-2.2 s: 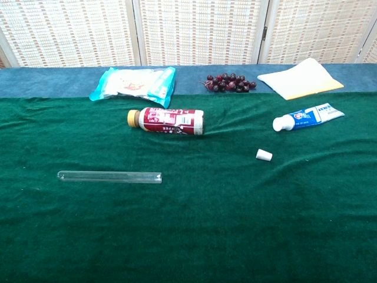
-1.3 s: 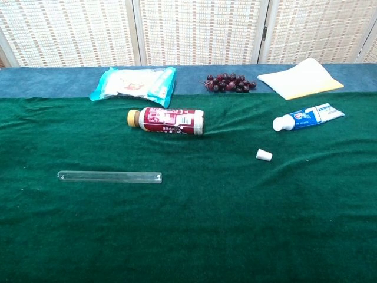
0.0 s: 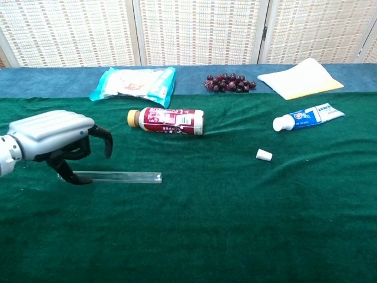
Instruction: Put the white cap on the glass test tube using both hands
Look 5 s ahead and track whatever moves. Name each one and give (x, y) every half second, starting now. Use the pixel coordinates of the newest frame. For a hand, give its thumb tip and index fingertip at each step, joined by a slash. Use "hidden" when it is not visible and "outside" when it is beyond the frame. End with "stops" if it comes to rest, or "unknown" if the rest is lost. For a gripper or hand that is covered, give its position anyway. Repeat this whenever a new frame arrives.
glass test tube: (110, 177) (111, 175) (111, 171) (111, 171) (105, 163) (95, 153) (79, 142) (72, 141) (69, 145) (68, 147) (69, 149)
small white cap: (264, 155) (264, 155) (264, 155) (264, 155) (264, 155) (264, 155) (264, 155) (264, 155) (264, 155) (265, 155) (274, 157)
left robot hand: (91, 180)/(108, 157) (103, 180)/(114, 163) (107, 177)/(117, 163) (109, 176)/(116, 165) (104, 169)/(110, 158) (95, 160)/(101, 147) (77, 149)/(85, 135) (70, 148)/(77, 135) (68, 152)/(74, 138) (67, 154)/(73, 141) (69, 155)/(75, 142)
right robot hand: outside outside outside outside outside outside (365, 108)/(341, 70) (313, 145)/(276, 120) (287, 159)/(255, 142) (285, 166)/(256, 151) (304, 168)/(271, 150)

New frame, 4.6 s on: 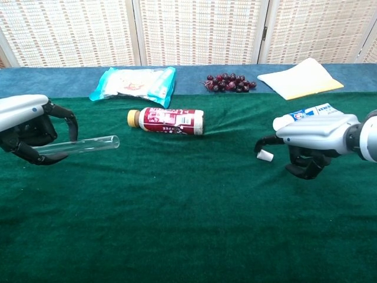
glass test tube: (68, 147) (70, 150) (71, 149) (71, 149) (70, 153) (71, 156) (71, 157) (69, 158) (68, 158) (82, 143) (115, 139)
small white cap: (265, 156) (276, 157) (277, 156) (277, 156) (277, 156) (277, 156) (277, 156) (277, 156) (277, 157) (273, 135) (240, 89)
left robot hand: (67, 154)/(74, 141) (69, 156)/(76, 143) (70, 155)/(76, 141) (69, 156)/(76, 142) (69, 159)/(76, 146) (71, 162)/(77, 149) (71, 163)/(77, 150) (69, 165)/(76, 152) (68, 165)/(74, 152) (77, 150)/(83, 137) (110, 148)/(115, 134)
right robot hand: (287, 167)/(257, 152) (308, 168)/(275, 150) (313, 145)/(279, 122) (319, 146)/(285, 104) (311, 150)/(291, 119) (296, 153)/(286, 138) (285, 156)/(277, 145) (281, 158)/(274, 150) (279, 159)/(273, 151) (276, 137)/(270, 129) (246, 89)/(236, 79)

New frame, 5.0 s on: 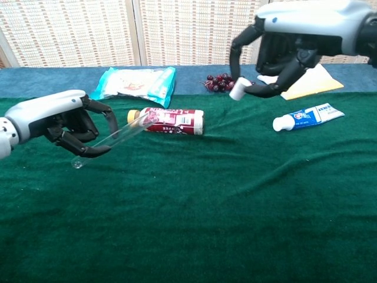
glass test tube: (115, 139) (133, 136) (140, 131) (141, 131) (142, 132) (137, 135) (133, 135) (125, 135) (120, 144) (123, 152) (127, 156)
small white cap: (240, 89) (203, 88) (185, 87) (179, 89) (176, 93) (173, 101) (171, 105) (169, 120) (167, 145) (165, 162) (164, 171)
left robot hand: (110, 148)/(115, 134) (128, 145)/(132, 130) (134, 141)/(138, 127) (136, 141)/(140, 126) (138, 141)/(140, 127) (136, 141)/(139, 127) (133, 141)/(136, 127) (126, 141)/(129, 128) (124, 149)/(127, 138) (122, 153)/(130, 142) (98, 139)/(113, 123)
right robot hand: (246, 89)/(236, 79) (208, 89)/(199, 80) (189, 88)/(181, 78) (185, 90)/(177, 81) (181, 94)/(173, 84) (177, 103)/(170, 94) (178, 106)/(158, 82) (207, 86)/(176, 40) (274, 73)/(244, 21) (330, 79)/(302, 30) (361, 88)/(335, 41)

